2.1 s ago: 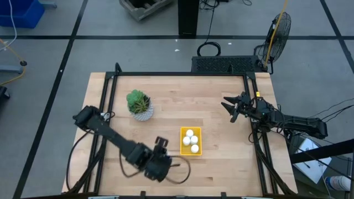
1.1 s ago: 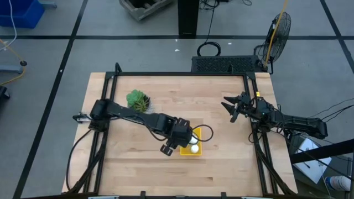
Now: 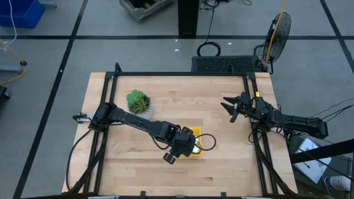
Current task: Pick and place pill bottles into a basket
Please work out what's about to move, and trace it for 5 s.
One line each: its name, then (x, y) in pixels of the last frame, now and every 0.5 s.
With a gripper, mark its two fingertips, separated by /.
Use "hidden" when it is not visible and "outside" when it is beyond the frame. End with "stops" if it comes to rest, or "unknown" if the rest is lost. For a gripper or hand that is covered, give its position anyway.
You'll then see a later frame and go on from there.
robot's left gripper: (187, 147)/(183, 152) (187, 146)/(183, 151) (185, 147)/(182, 152) (188, 144)/(182, 157) (190, 144)/(184, 158) (170, 135)/(162, 150) (147, 119)/(145, 134) (138, 107)/(139, 121) (137, 106)/(138, 119) (138, 107)/(139, 119) (141, 109)/(141, 120)
robot's right gripper: (222, 103)/(224, 98) (222, 103)/(224, 99) (222, 103)/(224, 99) (222, 103)/(224, 99) (222, 103)/(224, 99) (221, 103)/(223, 99) (222, 102)/(224, 98) (228, 119)/(226, 112) (229, 124)/(226, 118) (229, 128)/(226, 122) (233, 137)/(228, 131)

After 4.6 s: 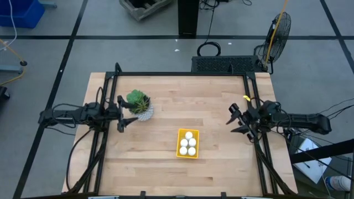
robot's right gripper: (230, 130)/(226, 124) (234, 138)/(229, 132) (222, 129)/(220, 123) (223, 127)/(220, 121) (226, 123)/(224, 117) stops

